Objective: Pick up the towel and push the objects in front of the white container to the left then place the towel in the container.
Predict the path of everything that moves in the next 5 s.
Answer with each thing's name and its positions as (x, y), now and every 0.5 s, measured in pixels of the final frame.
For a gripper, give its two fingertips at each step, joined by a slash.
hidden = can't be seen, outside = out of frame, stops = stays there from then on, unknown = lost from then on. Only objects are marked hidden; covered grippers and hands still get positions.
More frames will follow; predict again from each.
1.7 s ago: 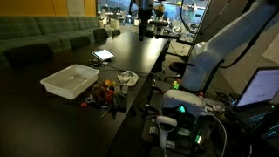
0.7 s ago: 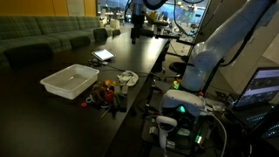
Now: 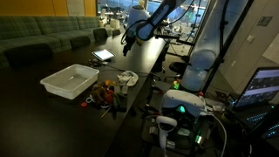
white towel: (128, 78) (128, 78) (128, 78) (128, 79) (128, 80) (131, 80) (135, 81) (135, 86) (131, 91) (127, 96) (123, 99)
brown plush toy: (99, 93) (99, 93) (99, 93) (99, 93) (99, 93) (99, 93) (99, 93) (99, 93) (96, 94) (91, 95) (87, 96)
red plush ball: (109, 99) (109, 99) (109, 99) (109, 99) (109, 99) (109, 99) (109, 99) (109, 99) (107, 101) (102, 104) (97, 106)
dark green pyramid toy: (118, 99) (118, 99) (118, 99) (118, 99) (118, 99) (118, 99) (118, 99) (118, 99) (116, 100) (111, 103) (107, 105)
yellow pencil: (106, 112) (106, 112) (106, 112) (106, 112) (106, 112) (106, 112) (106, 112) (106, 112) (106, 115) (104, 119) (101, 122)
dark whiteboard eraser: (123, 104) (123, 104) (123, 104) (123, 104) (123, 104) (123, 104) (123, 104) (123, 104) (125, 107) (125, 111) (124, 113)
grey whiteboard eraser: (125, 90) (125, 90) (125, 90) (125, 90) (125, 90) (125, 90) (125, 90) (124, 90) (120, 93) (114, 96) (110, 98)
gripper: (129, 50)/(125, 55) (132, 61)/(128, 66) (132, 70)/(127, 74) (134, 74)/(128, 77) (134, 77)/(129, 80) (134, 79)/(132, 80) (138, 81)/(138, 82) (137, 86)/(137, 86) (131, 92)/(131, 92) (128, 97)/(127, 97) (126, 99)/(126, 99)

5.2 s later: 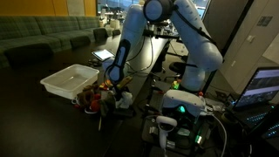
white towel: (122, 99) (118, 99) (122, 94) (131, 89) (137, 91) (138, 96) (138, 102) (134, 109) (124, 117) (113, 126) (106, 130)
dark whiteboard eraser: (123, 113) (123, 113) (123, 113) (123, 113) (123, 113) (123, 113) (123, 114) (120, 116) (112, 120) (105, 124) (101, 125)
gripper: (125, 99)/(125, 99) (121, 97)/(120, 98) (126, 92)/(125, 92) (135, 86)/(135, 86) (141, 86)/(140, 86) (141, 89)/(141, 89) (140, 98)/(139, 98) (134, 105)/(134, 106) (124, 113)/(124, 113) (113, 121)/(113, 121) (105, 125)/(104, 125)

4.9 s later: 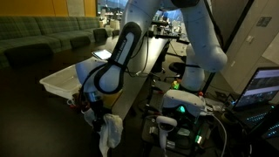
white towel: (107, 131) (102, 118) (116, 101) (126, 92) (129, 95) (126, 102) (119, 112) (109, 124) (98, 137) (90, 142) (88, 134)
red plush ball: (92, 106) (92, 106) (92, 106) (92, 106) (92, 106) (92, 106) (87, 108) (84, 109) (82, 110) stops
dark green pyramid toy: (102, 106) (102, 106) (102, 106) (102, 106) (102, 106) (101, 107) (94, 112) (86, 116) (79, 118) (74, 120) (74, 120)
yellow pencil: (95, 122) (95, 122) (95, 122) (95, 122) (95, 122) (95, 122) (89, 127) (82, 129) (75, 130) (70, 131) (70, 131)
dark whiteboard eraser: (101, 125) (101, 125) (101, 125) (101, 125) (101, 125) (101, 125) (99, 127) (97, 123) (97, 118) (96, 115) (96, 115)
gripper: (106, 126)/(106, 126) (101, 115)/(101, 115) (114, 96)/(114, 96) (128, 87)/(127, 88) (129, 89)/(129, 89) (123, 99)/(123, 100) (116, 109)/(116, 110) (106, 121)/(106, 122) (94, 134)/(94, 135) (84, 147)/(83, 148) (74, 145)/(73, 146)

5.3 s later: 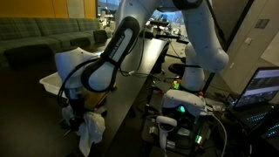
white towel: (87, 128) (106, 99) (119, 75) (119, 71) (116, 75) (115, 79) (115, 81) (113, 85) (110, 90) (104, 96) (97, 106)
brown plush toy: (84, 96) (84, 96) (84, 96) (84, 96) (84, 96) (84, 96) (84, 96) (83, 96) (82, 97) (77, 100) (66, 106)
red plush ball: (81, 110) (81, 110) (81, 110) (81, 110) (81, 110) (81, 110) (81, 110) (80, 111) (79, 111) (77, 113) (65, 122)
dark green pyramid toy: (74, 120) (74, 120) (74, 120) (74, 120) (74, 120) (74, 120) (74, 120) (73, 120) (72, 121) (70, 123) (54, 133)
yellow pencil: (70, 131) (70, 131) (70, 131) (70, 131) (70, 131) (70, 131) (70, 131) (69, 132) (67, 133) (64, 136) hidden
dark whiteboard eraser: (96, 115) (96, 115) (96, 115) (96, 115) (96, 115) (96, 115) (96, 115) (96, 115) (97, 116) (98, 119) (96, 130)
grey whiteboard eraser: (99, 100) (99, 100) (99, 100) (99, 100) (99, 100) (99, 100) (99, 100) (98, 103) (96, 108) (96, 112) (89, 124)
small yellow tub with purple lid: (112, 85) (112, 85) (112, 85) (112, 85) (112, 85) (113, 86) (113, 87) (111, 91) (109, 97) (107, 103) (106, 111)
gripper: (85, 125)/(84, 126) (106, 95)/(105, 95) (119, 72)/(119, 72) (120, 67)/(120, 68) (116, 73)/(116, 73) (115, 77)/(115, 77) (115, 79)/(115, 80) (115, 85)/(114, 85) (110, 91)/(110, 91) (104, 96)/(104, 96) (97, 106)/(97, 106)

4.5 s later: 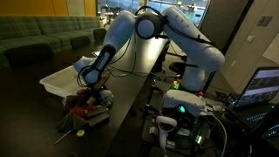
white towel: (104, 96) (96, 107) (89, 118) (80, 128) (75, 120) (81, 104) (99, 89) (109, 83) (108, 83) (105, 85) (101, 88)
white plastic container: (70, 81) (70, 81) (70, 81) (70, 81) (70, 81) (70, 81) (70, 81) (70, 81) (70, 81) (67, 81) (60, 83)
brown plush toy: (77, 100) (65, 107) (54, 113) (44, 119) stops
red plush ball: (77, 113) (64, 122) (50, 132) (36, 140) (32, 141) (30, 142) stops
dark green pyramid toy: (70, 123) (52, 134) (35, 145) (18, 154) (14, 154) stops
dark whiteboard eraser: (98, 119) (95, 131) (93, 142) (92, 150) stops
grey whiteboard eraser: (96, 113) (88, 125) (81, 137) (75, 148) stops
small yellow tub with purple lid: (107, 103) (105, 112) (104, 120) (101, 127) stops
gripper: (103, 97)/(103, 97) (97, 106)/(97, 107) (88, 118)/(88, 119) (77, 129)/(76, 129) (68, 123)/(67, 124) (80, 99)/(79, 100) (101, 83)/(101, 84) (111, 79)/(111, 79) (108, 79)/(108, 79) (103, 81)/(103, 82) (97, 86)/(97, 87)

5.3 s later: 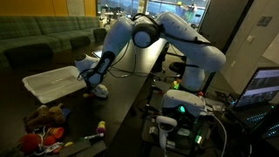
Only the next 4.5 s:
white towel: (99, 91) (95, 99) (88, 111) (81, 119) (79, 110) (99, 95) (119, 94) (125, 104) (125, 114) (119, 119)
gripper: (94, 90)/(94, 90) (90, 97)/(90, 97) (82, 110)/(82, 110) (74, 120)/(74, 121) (74, 107)/(74, 107) (97, 90)/(97, 90) (117, 90)/(117, 90) (123, 101)/(123, 101) (122, 113)/(122, 114) (116, 119)/(117, 119)

